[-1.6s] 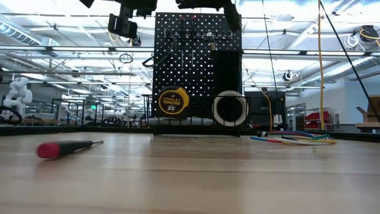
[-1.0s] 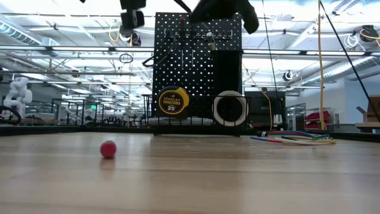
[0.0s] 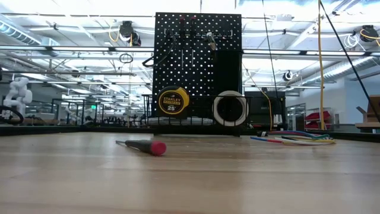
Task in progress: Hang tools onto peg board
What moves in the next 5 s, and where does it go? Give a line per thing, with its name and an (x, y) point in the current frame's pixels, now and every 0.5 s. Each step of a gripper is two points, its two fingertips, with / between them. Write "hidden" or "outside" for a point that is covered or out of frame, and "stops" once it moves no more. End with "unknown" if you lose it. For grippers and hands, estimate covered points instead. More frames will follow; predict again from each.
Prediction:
black screwdriver with red cap: hidden hidden hidden hidden hidden (192, 2) hidden (207, 4) (205, 5) (206, 9) (206, 13)
robot's right gripper: outside outside outside outside outside outside outside outside outside (271, 2)/(274, 4) (270, 4)/(274, 6)

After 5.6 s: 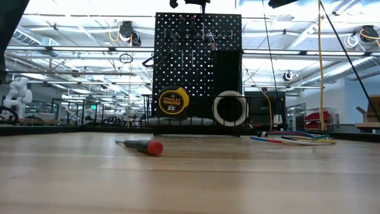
black screwdriver with red cap: (204, 17) (205, 25) (204, 42) stops
robot's left gripper: (207, 2)/(209, 1) (210, 8)/(212, 7) (207, 10)/(214, 7) outside outside outside outside outside outside outside outside
robot's right gripper: (269, 5)/(272, 7) (269, 5)/(273, 7) (269, 5)/(272, 7) (269, 5)/(272, 7) outside (192, 7)/(194, 16) (176, 9)/(178, 20) (176, 4)/(178, 16) (176, 4)/(178, 16) (176, 4)/(178, 16) (176, 10)/(178, 21)

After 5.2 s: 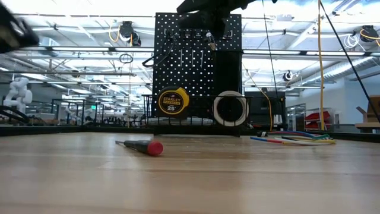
black screwdriver with red cap: hidden hidden hidden hidden hidden hidden hidden hidden (18, 150) (15, 145) (12, 142)
robot's left gripper: outside outside outside outside outside outside outside (7, 83)/(7, 83) outside (23, 122)/(20, 120) (26, 160)/(28, 162)
robot's right gripper: (177, 11)/(180, 23) (184, 15)/(186, 29) (187, 18)/(189, 32) (189, 14)/(189, 28) outside/(183, 7) outside outside outside outside outside outside

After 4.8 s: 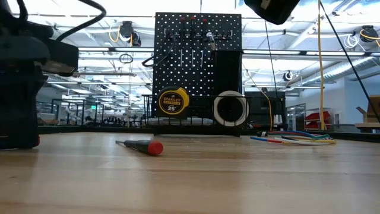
black screwdriver with red cap: (11, 142) (13, 142) hidden hidden (207, 2) (210, 5) (214, 8) (216, 11) (218, 16) (218, 18) (217, 20)
robot's left gripper: (24, 160)/(28, 162) (35, 156)/(35, 156) (123, 39)/(124, 36) outside outside outside outside outside outside (222, 2)/(224, 0) (222, 2)/(224, 1)
robot's right gripper: outside outside outside outside outside (259, 6)/(263, 8) (256, 16)/(261, 17) stops

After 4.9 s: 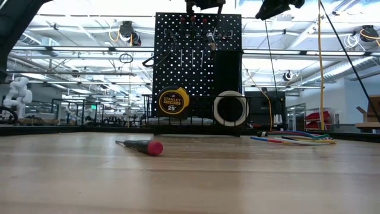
black screwdriver with red cap: (217, 20) (217, 24) (215, 37) (214, 40) stops
robot's left gripper: (223, 2)/(225, 1) (221, 4)/(223, 2) (216, 8)/(222, 6) outside outside (169, 2)/outside outside (107, 60)/(90, 56) (127, 120)/(108, 121) (143, 144)/(125, 148) (129, 156)/(123, 157)
robot's right gripper: (256, 18)/(262, 19) (257, 19)/(262, 20) (257, 19)/(262, 20) (257, 18)/(262, 20) (244, 11)/(248, 14) (222, 18)/(223, 24) outside/(194, 14) outside/(165, 17) outside/(175, 8) outside outside

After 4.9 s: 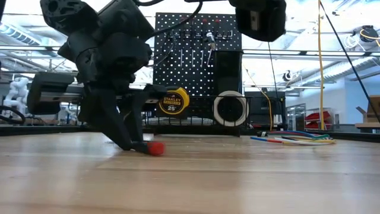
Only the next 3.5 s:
black screwdriver with red cap: (140, 147) (163, 69) hidden hidden hidden hidden hidden hidden
robot's left gripper: (133, 155)/(121, 157) (158, 89)/(156, 89) outside outside outside outside outside outside

